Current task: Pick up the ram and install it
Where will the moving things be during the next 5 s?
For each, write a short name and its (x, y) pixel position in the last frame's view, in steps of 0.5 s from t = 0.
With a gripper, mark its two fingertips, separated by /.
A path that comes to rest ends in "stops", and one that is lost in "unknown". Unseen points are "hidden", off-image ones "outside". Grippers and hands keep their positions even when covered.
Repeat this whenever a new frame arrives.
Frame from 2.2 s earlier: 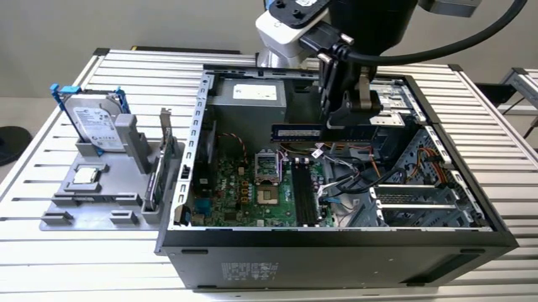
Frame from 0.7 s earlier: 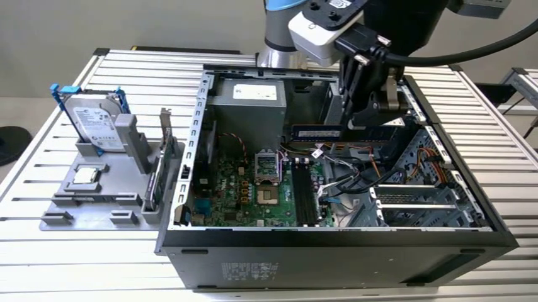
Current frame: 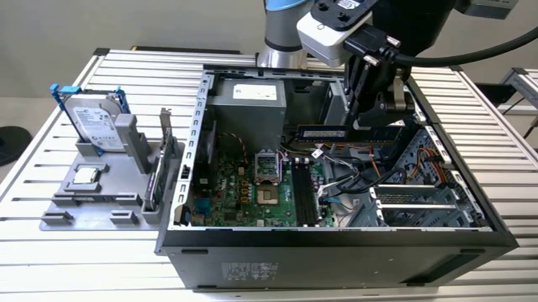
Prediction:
blue RAM stick: (350, 133) (349, 133) (348, 130) (346, 122) (344, 115) (342, 109) (340, 104) (338, 99) stops
gripper: (351, 137)/(351, 137) (351, 136)/(351, 136) (349, 132)/(349, 132) (347, 124)/(347, 124) (344, 117)/(344, 117) (342, 109)/(342, 109) (340, 103)/(340, 103) (339, 101)/(339, 101) stops

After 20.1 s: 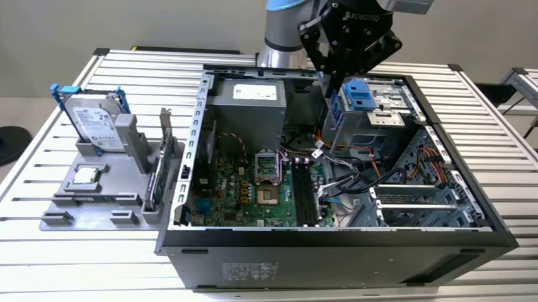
blue RAM stick: (330, 96) (332, 96) (335, 96) (335, 97) (335, 99) (335, 100) (334, 102) (334, 103) stops

